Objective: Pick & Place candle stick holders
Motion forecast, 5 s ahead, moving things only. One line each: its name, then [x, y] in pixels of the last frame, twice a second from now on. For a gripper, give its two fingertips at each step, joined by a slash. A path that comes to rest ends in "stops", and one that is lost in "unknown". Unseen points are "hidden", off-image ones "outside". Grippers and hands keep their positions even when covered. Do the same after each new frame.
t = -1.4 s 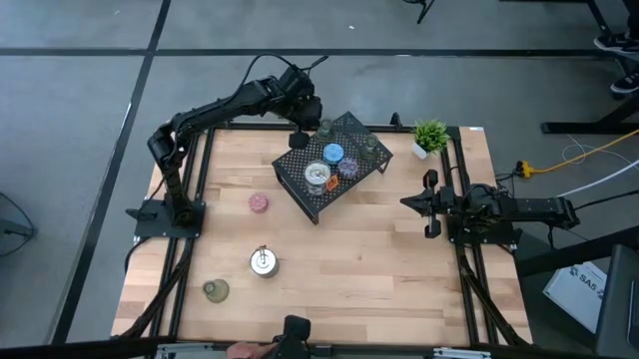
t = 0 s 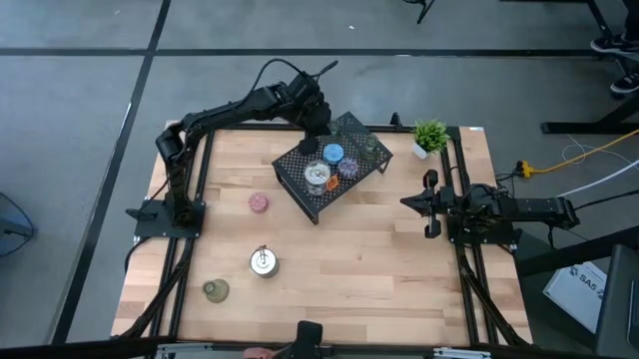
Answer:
green glass candle holder: [332, 130] [336, 129] [339, 128] [342, 127] [344, 128] [345, 130] [348, 131] stops
robot's left gripper: [331, 133]/[331, 133] [338, 125]/[337, 125] [340, 110]/[340, 110] [340, 113]/[340, 113] [343, 116]/[343, 116] [337, 126]/[337, 126] [345, 127]/[345, 127] [346, 125]/[346, 125] [343, 132]/[343, 132] stops

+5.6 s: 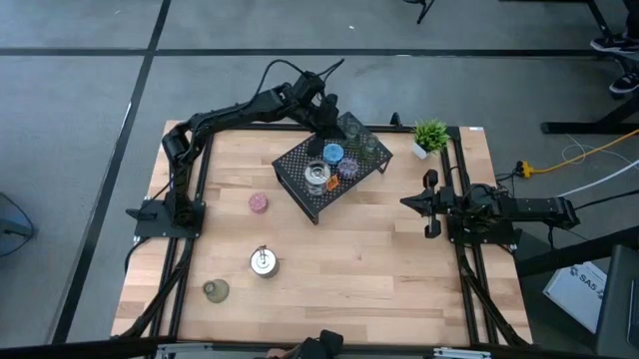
robot's left gripper: [346, 138]/[346, 138] [351, 133]/[351, 133] [343, 127]/[342, 127] [340, 127]/[340, 128] [348, 132]/[348, 132] [354, 133]/[354, 133] [353, 134]/[353, 134] [352, 138]/[352, 138] [325, 130]/[325, 130] [293, 146]/[293, 146] [276, 171]/[276, 171]

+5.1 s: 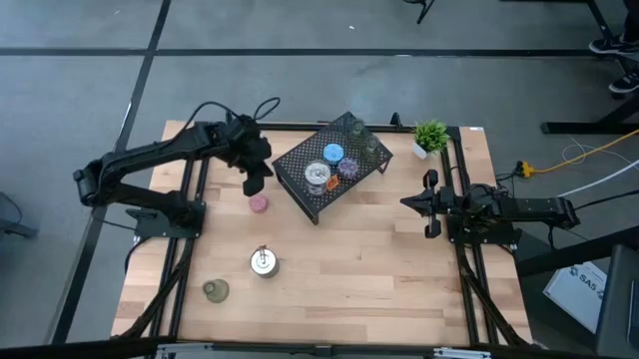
robot's left gripper: [274, 175]/[274, 175] [262, 191]/[262, 192] [256, 190]/[259, 197] [254, 184]/[259, 199] [255, 185]/[261, 207] [256, 183]/[260, 207] [258, 188]/[262, 212] [258, 190]/[262, 213] [261, 191]/[265, 214] stops

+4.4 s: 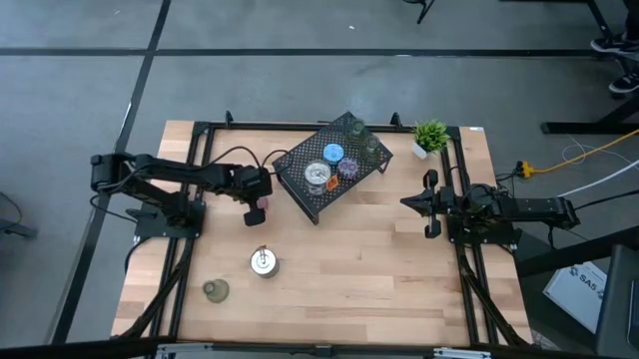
pink glass candle holder: [259, 203] [259, 204] [259, 204] [257, 196] [255, 186] [253, 175] [253, 159] [261, 148] [277, 134] [289, 127] [294, 129]
robot's left gripper: [262, 190]/[266, 212] [262, 195]/[265, 213] [262, 196]/[265, 212] [259, 192]/[264, 208] [254, 186]/[262, 201] [254, 167]/[264, 181] [251, 154]/[261, 167] [263, 140]/[272, 154] [279, 127]/[287, 142] [287, 123]/[300, 133] [289, 130]/[305, 134]

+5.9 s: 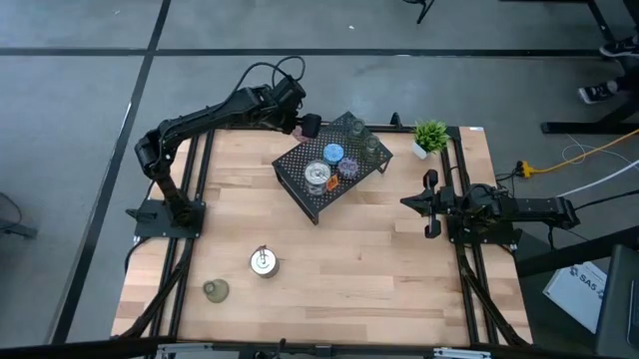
pink glass candle holder: [302, 133] [303, 128] [310, 134] [312, 137] [314, 137] [316, 138] stops
robot's left gripper: [297, 127]/[314, 130] [298, 119]/[315, 123] [306, 129]/[322, 134] [311, 130]/[324, 139] [312, 130]/[325, 138] [314, 131]/[327, 140] [315, 132]/[328, 141] [315, 132]/[328, 141] [314, 126]/[328, 135] [302, 124]/[313, 133] [290, 130]/[297, 136]

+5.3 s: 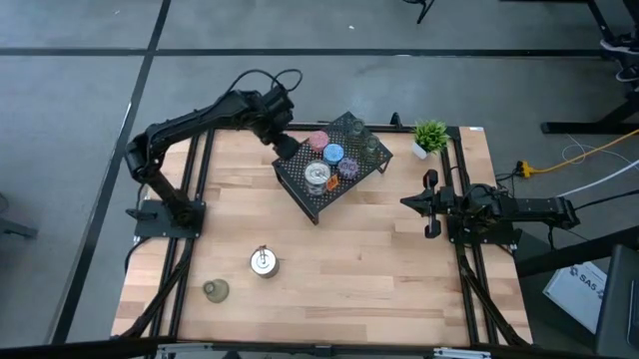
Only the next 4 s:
robot's left gripper: [282, 143]/[288, 148] [281, 172]/[283, 176] [285, 195]/[286, 197] [285, 226]/[285, 226] [264, 266]/[263, 268] [243, 285]/[235, 292] [237, 283]/[223, 297] [232, 286]/[211, 305] [227, 280]/[209, 305]

